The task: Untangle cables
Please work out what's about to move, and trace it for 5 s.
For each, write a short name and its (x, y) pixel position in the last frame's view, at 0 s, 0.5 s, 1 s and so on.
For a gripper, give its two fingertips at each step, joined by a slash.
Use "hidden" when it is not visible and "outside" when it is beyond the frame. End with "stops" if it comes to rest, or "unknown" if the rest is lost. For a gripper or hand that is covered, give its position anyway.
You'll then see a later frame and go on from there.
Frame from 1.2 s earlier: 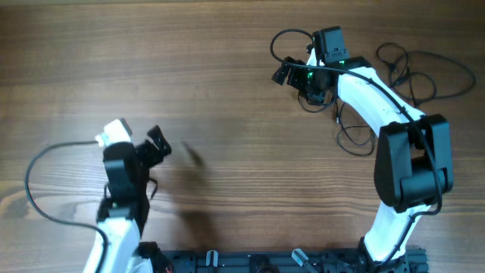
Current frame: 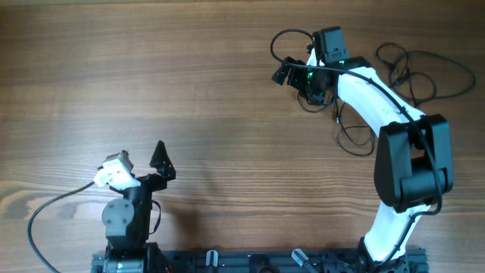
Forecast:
robot's right gripper: (274, 78)/(300, 93) (274, 78)/(300, 93) (274, 78)/(300, 93) (274, 78)/(300, 93) (274, 78)/(300, 93) (274, 77)/(300, 92) (287, 37)/(316, 51) (322, 36)/(353, 41) (370, 147)/(405, 154) (390, 225)/(419, 237) (366, 191)/(385, 203)

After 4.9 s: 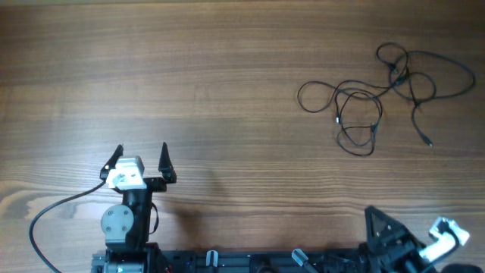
robot's right gripper: (368, 207)/(387, 224) (365, 143)/(420, 130) (347, 136)/(395, 129) (345, 141)/(388, 136) stops

